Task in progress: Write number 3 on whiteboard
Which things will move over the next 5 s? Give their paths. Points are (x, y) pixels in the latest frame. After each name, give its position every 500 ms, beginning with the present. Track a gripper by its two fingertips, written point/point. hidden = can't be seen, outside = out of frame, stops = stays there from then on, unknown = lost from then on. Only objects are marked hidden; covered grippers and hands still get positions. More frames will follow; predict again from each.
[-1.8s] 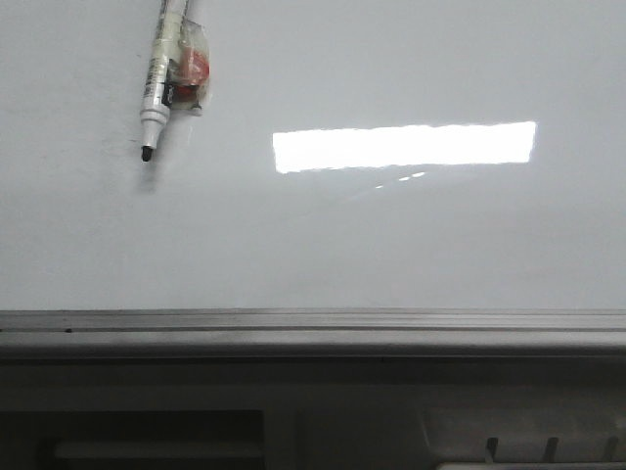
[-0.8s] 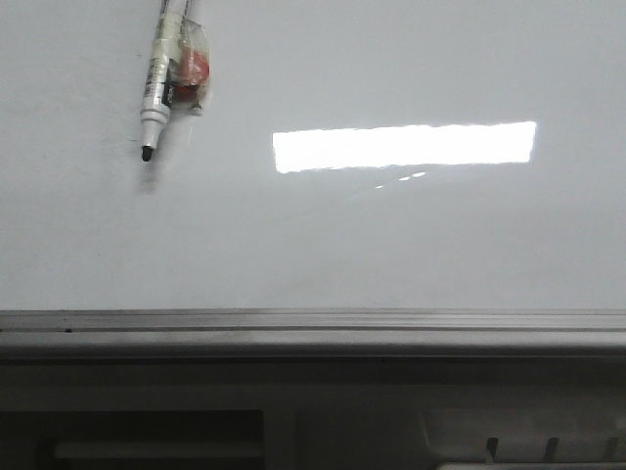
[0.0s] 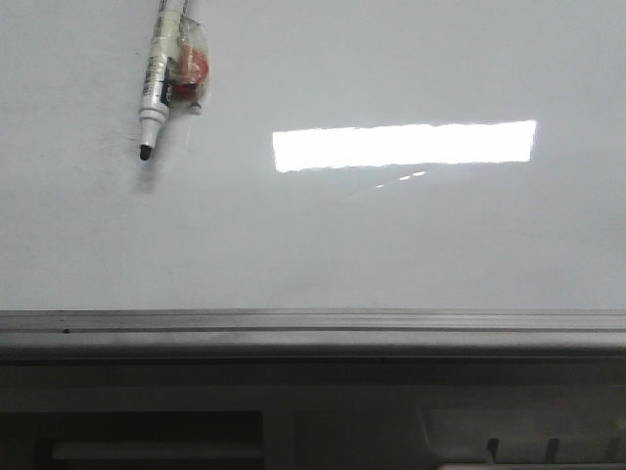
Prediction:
whiteboard marker with taped red magnet: (170, 65) (170, 65) (170, 65) (170, 65) (201, 29) (251, 10) (230, 14) (216, 23) (169, 23) hidden hidden
left gripper: outside outside (119, 37)/(66, 65) (163, 95)/(119, 113) (189, 78)/(158, 77) (190, 75)/(164, 68) (212, 43)/(184, 41) (214, 39)/(185, 37) outside outside outside

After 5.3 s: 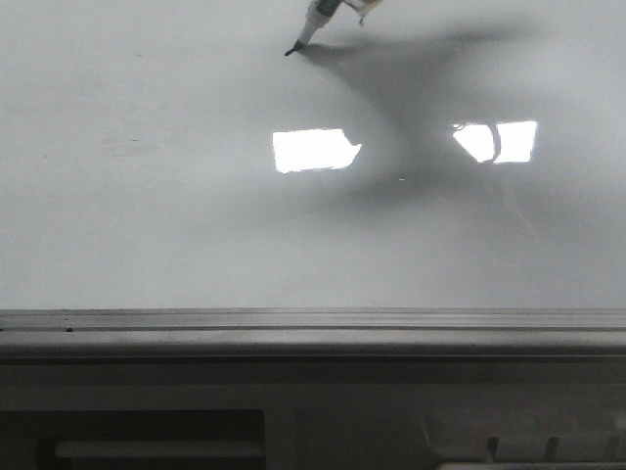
whiteboard marker with taped red magnet: (333, 8) (352, 36) (357, 89) (359, 148) (360, 184) hidden hidden hidden hidden (146, 6) (211, 43)
right gripper: outside (338, 6)/(379, 2) (335, 52)/(379, 52) (331, 110)/(379, 113) (329, 145)/(379, 151) outside outside outside outside outside outside

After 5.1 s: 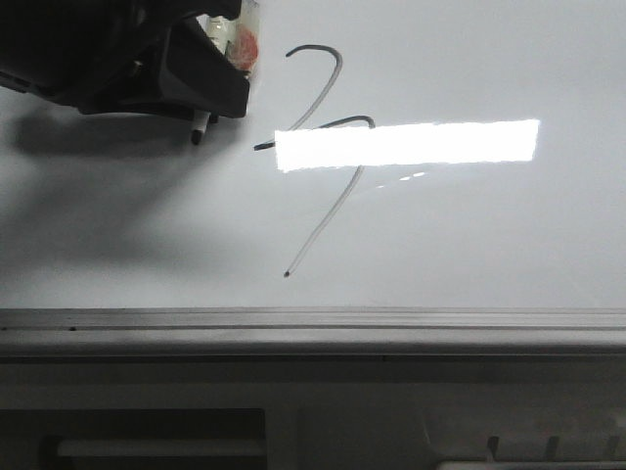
whiteboard marker with taped red magnet: (224, 51) (239, 48) (250, 53) stops
left gripper: (245, 100)/(198, 106) (259, 84)/(207, 94) (272, 55)/(203, 70) outside outside outside outside outside outside outside outside

